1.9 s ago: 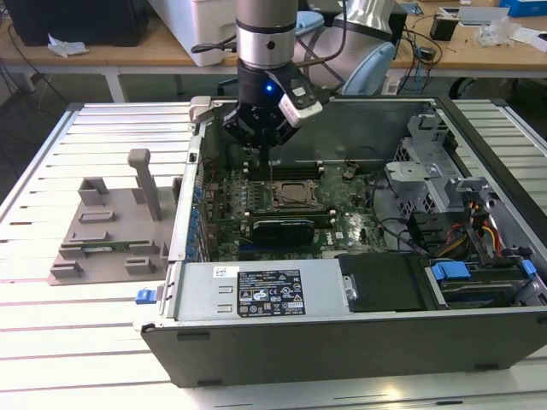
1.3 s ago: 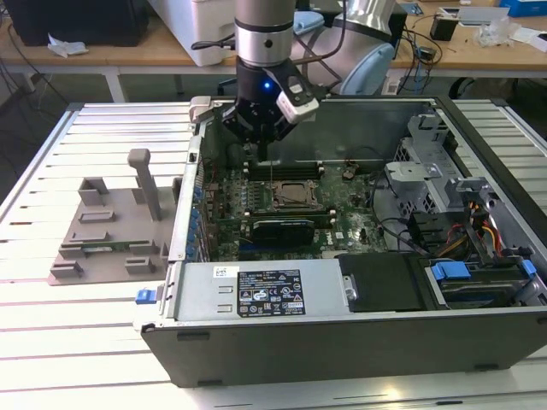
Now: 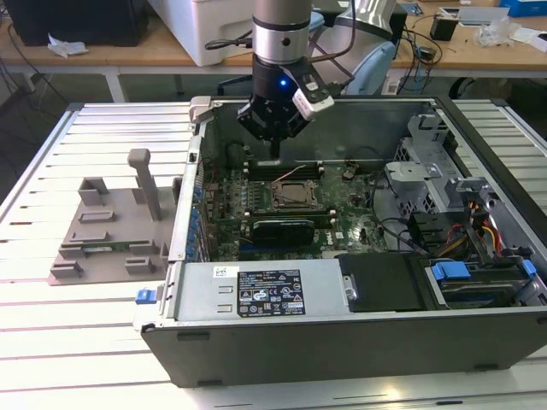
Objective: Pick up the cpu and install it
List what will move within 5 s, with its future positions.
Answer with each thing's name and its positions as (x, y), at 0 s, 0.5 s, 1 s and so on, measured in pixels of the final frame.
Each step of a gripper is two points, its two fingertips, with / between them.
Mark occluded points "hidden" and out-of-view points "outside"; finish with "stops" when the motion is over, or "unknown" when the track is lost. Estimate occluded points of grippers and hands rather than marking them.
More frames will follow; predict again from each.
gripper: (274, 155)/(274, 155) (274, 156)/(274, 156) (274, 157)/(274, 157) (277, 163)/(276, 163) (280, 167)/(280, 167) (282, 169)/(282, 169) (284, 170)/(284, 170) (287, 171)/(287, 171) (291, 173)/(290, 173) (295, 175)/(294, 175) (296, 177)/(296, 177)

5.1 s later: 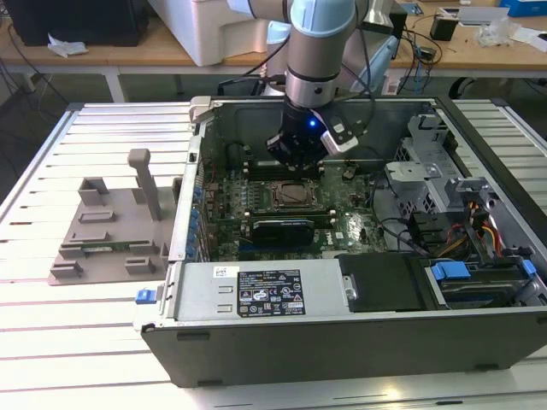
gripper: (296, 177)/(296, 177) (296, 179)/(296, 179) (299, 179)/(299, 179) (303, 188)/(302, 188) (305, 165)/(305, 165) (305, 165)/(305, 165) (305, 165)/(305, 165) (307, 174)/(306, 174) (306, 176)/(306, 176) (301, 187)/(300, 187) (290, 193)/(290, 193)

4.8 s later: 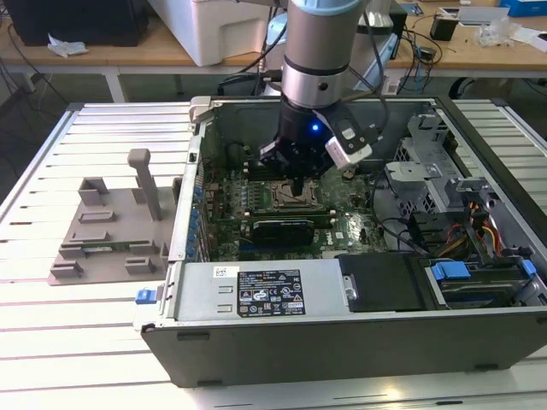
gripper: (295, 192)/(295, 192) (284, 198)/(284, 198) (282, 202)/(282, 202) (281, 203)/(280, 203) (280, 203)/(280, 203) (275, 205)/(274, 205) (271, 206)/(271, 206) stops

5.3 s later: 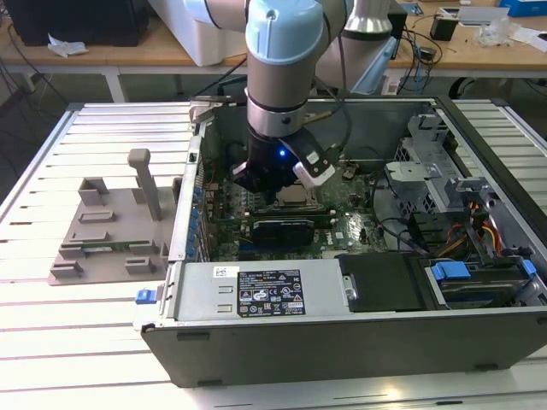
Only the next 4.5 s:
gripper: (269, 201)/(268, 201) (275, 194)/(275, 194) (283, 189)/(283, 189) (293, 183)/(293, 183) (300, 178)/(300, 178) (304, 174)/(303, 174) (305, 175)/(304, 175) (305, 180)/(305, 180) (306, 176)/(305, 176) (306, 174)/(305, 174)

